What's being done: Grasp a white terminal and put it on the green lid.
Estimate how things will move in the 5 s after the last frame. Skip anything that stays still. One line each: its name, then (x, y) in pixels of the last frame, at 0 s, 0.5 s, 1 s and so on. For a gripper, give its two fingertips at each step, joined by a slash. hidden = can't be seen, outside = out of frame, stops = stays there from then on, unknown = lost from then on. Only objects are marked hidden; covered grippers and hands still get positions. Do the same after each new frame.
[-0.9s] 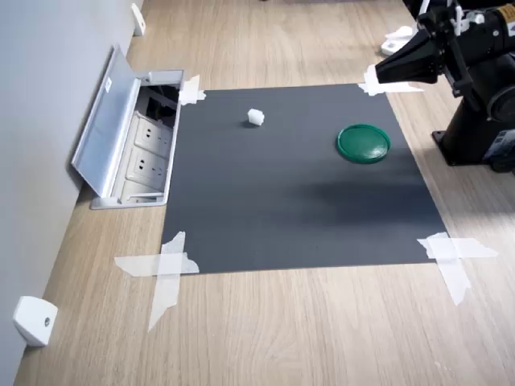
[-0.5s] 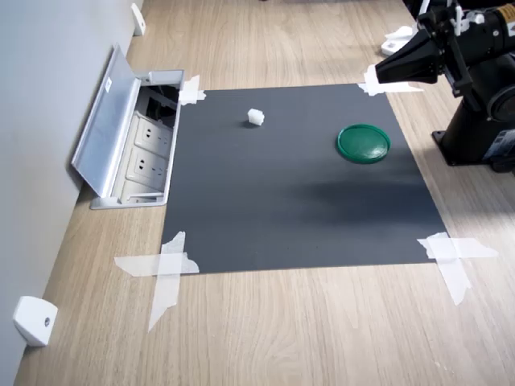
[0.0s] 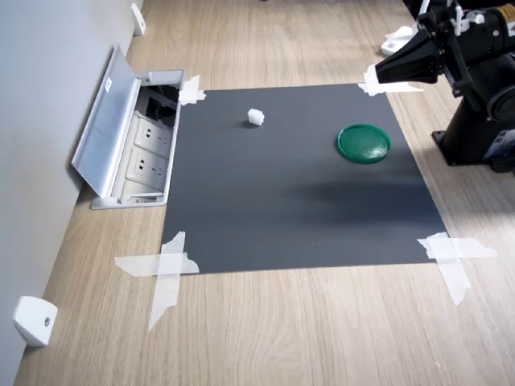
black robot gripper: (378, 78)/(377, 71) (378, 78)/(377, 71) (379, 78)/(377, 70) (370, 73)/(367, 66) (338, 87)/(335, 81) (312, 89)/(307, 81) (289, 84)/(282, 70) (274, 96)/(266, 79) (265, 116)/(257, 100) (263, 125)/(255, 109) (259, 125)/(253, 112)

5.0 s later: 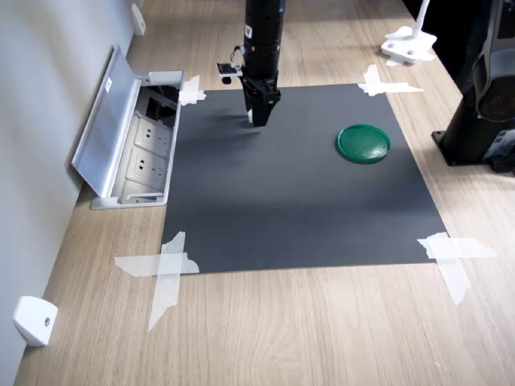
white terminal: (256, 117) (256, 116) (270, 109) (308, 111) (353, 128) (362, 133) (360, 133) stops
black robot gripper: (259, 125)/(253, 112) (256, 122)/(253, 113) (268, 113)/(266, 106) (309, 115)/(303, 109) (357, 133)/(348, 128) (365, 139)/(356, 133) (362, 125)/(353, 119) (358, 90)/(351, 83) (353, 55)/(349, 47) (356, 41)/(354, 31) (370, 59)/(370, 50)

